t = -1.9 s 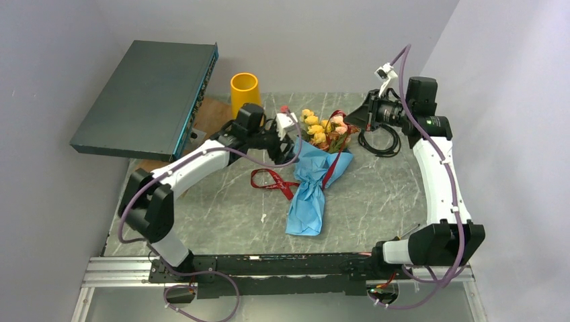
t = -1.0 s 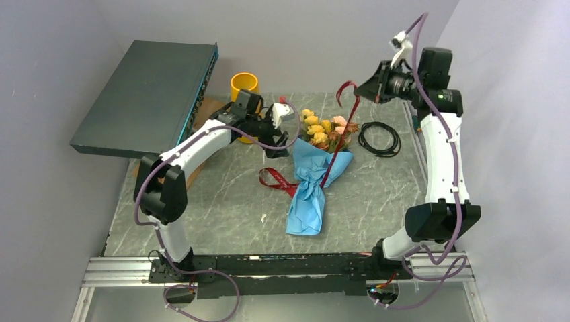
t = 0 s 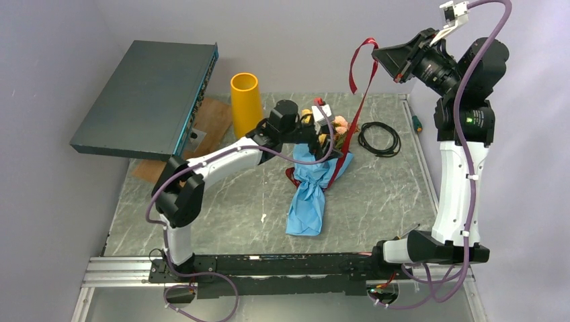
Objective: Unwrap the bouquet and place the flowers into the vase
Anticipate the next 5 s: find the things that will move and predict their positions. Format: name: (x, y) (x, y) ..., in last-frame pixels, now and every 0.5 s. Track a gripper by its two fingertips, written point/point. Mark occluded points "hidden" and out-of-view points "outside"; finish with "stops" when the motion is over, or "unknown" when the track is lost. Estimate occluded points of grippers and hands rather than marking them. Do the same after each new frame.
red ribbon: (349, 125) (353, 125) (344, 147) (335, 134) (336, 130) (331, 126) (325, 122) (321, 116) (336, 105) (350, 94) (368, 82)
robot's left gripper: (337, 133)/(343, 155) (358, 139)/(358, 139) (357, 117)/(357, 117) (350, 96)/(350, 96) (351, 94)/(351, 94) (346, 86)/(346, 86) (334, 77)/(334, 77) (333, 72)/(333, 72) (317, 50)/(317, 50) (294, 69)/(302, 72) (293, 87)/(305, 94)
robot's right gripper: (375, 50)/(375, 50) (378, 63)/(378, 63) (360, 115)/(376, 114) (353, 127)/(372, 114) (322, 147)/(334, 125) (321, 141)/(322, 140) (315, 127)/(326, 110) (303, 123)/(311, 108) (306, 118)/(306, 117) (344, 82)/(345, 82) (377, 35)/(378, 35)

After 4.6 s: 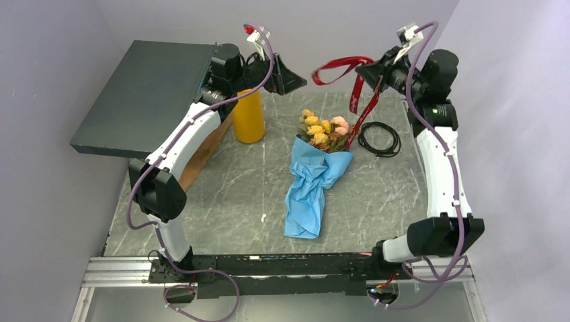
red ribbon: (354, 91) (373, 78) (391, 66) (393, 73) (385, 92) (379, 104) (384, 102) stops
robot's left gripper: (293, 76)/(306, 81) (293, 90)/(305, 97) (289, 96)/(301, 106) (288, 107)/(299, 119) (290, 140)/(300, 152) (284, 159)/(296, 166) (304, 166)/(306, 167) (327, 169)/(327, 169) (337, 185)/(337, 185) (343, 179)/(343, 192) (311, 166)/(315, 181)
robot's right gripper: (356, 68)/(356, 68) (384, 26)/(385, 26) (406, 23)/(407, 23) (397, 48)/(399, 48) (382, 71)/(405, 68) (366, 91)/(386, 87) (346, 140)/(363, 137) (341, 154)/(355, 151) (338, 168)/(352, 166) (349, 182)/(356, 180) (362, 190)/(362, 190)

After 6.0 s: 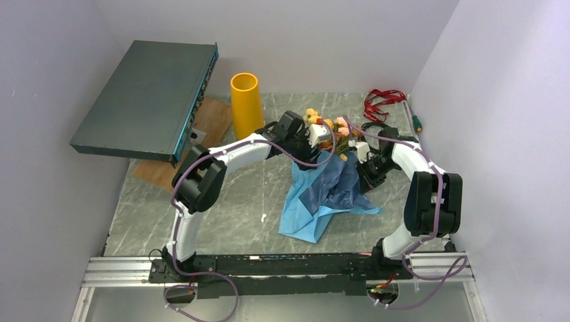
blue wrapping paper: (323, 192) (323, 190) (323, 192) (322, 192) (316, 191) (311, 193) (308, 193) stops
robot's left gripper: (311, 156)/(317, 168) (331, 151)/(339, 163) (336, 166)/(342, 174) (329, 159)/(329, 159) (288, 147)/(288, 147) (245, 155)/(245, 155) (228, 161)/(228, 161) (231, 149)/(238, 163) (264, 130)/(273, 146) (289, 166)/(293, 175) (292, 190)/(291, 199)
robot's right gripper: (361, 192)/(361, 192) (359, 191)/(360, 191) (359, 190)/(359, 190) (358, 190)/(359, 189) (359, 188)/(359, 188) (366, 192)/(366, 192) (373, 194)/(373, 194) (367, 190)/(378, 183) (356, 169)/(362, 165) (339, 180)/(339, 179) (335, 185)/(335, 185)

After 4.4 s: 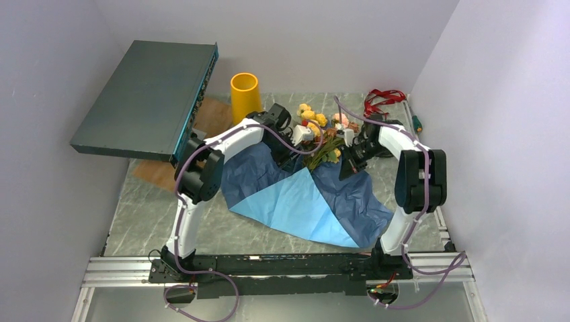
blue wrapping paper: (304, 189) (304, 191) (302, 197) (299, 203) (297, 205) stops
rust orange rose stem: (321, 151) (321, 151) (321, 151) (321, 151) (321, 151) (321, 151) (321, 151) (321, 151) (321, 151) (324, 133) (330, 122)
robot's left gripper: (288, 164)/(293, 173) (293, 188)/(292, 197) (276, 216)/(267, 230) (270, 231)/(256, 250) (264, 222)/(253, 243) (261, 190)/(262, 212) (271, 179)/(274, 192) (303, 163)/(308, 169) (311, 165)/(313, 166) (313, 148)/(313, 148) (322, 148)/(322, 148)
robot's right gripper: (339, 179)/(340, 179) (335, 185)/(335, 185) (335, 186)/(335, 186) (336, 186)/(336, 186) (342, 183)/(346, 181) (357, 213)/(362, 205) (357, 209)/(364, 198) (342, 179)/(352, 173) (344, 169)/(354, 166) (339, 163)/(348, 162) (329, 141)/(336, 142)

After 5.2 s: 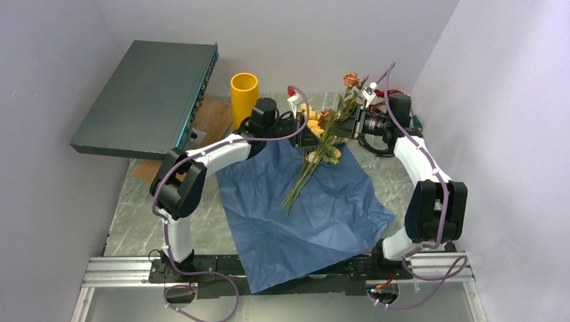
rust orange rose stem: (333, 119) (324, 104) (296, 76) (254, 32) (226, 7) (231, 24) (244, 50) (246, 56) (245, 60) stops
robot's left gripper: (323, 145)/(323, 145) (318, 130)/(323, 138) (306, 139)/(306, 139) (256, 36)/(256, 36) (226, 5)/(226, 5) (237, 41)/(237, 41) (238, 68)/(253, 72) (227, 64)/(251, 70) (284, 121)/(294, 136) (315, 148)/(320, 153) (322, 151)/(328, 156)
robot's right gripper: (329, 131)/(331, 131) (317, 127)/(317, 127) (316, 119)/(324, 111) (323, 119)/(336, 111) (324, 124)/(339, 116) (327, 127)/(345, 118) (327, 129)/(345, 122) (328, 133)/(346, 129) (331, 136)/(351, 134) (355, 137)/(378, 140) (358, 142)/(380, 146)

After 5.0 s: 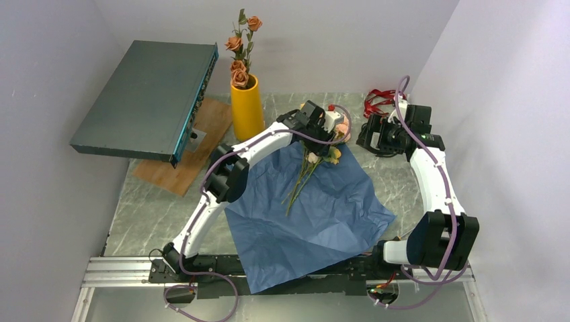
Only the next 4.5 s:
pale pink flower stem: (324, 150) (326, 149) (332, 124) (338, 97) (339, 93) (338, 83) (323, 91) (295, 71) (264, 43) (234, 15)
robot's left gripper: (322, 151)/(328, 156) (328, 153)/(329, 154) (339, 119)/(339, 119) (336, 105)/(336, 105) (337, 94)/(337, 94) (318, 86)/(328, 92) (320, 92)/(325, 97) (303, 81)/(303, 81) (239, 14)/(239, 14) outside
robot's right gripper: (358, 142)/(380, 146) (359, 142)/(381, 146) (356, 142)/(377, 146) (347, 131)/(362, 132) (319, 124)/(329, 127) (319, 125)/(320, 125) (312, 143)/(312, 143) (306, 149)/(312, 140) stops

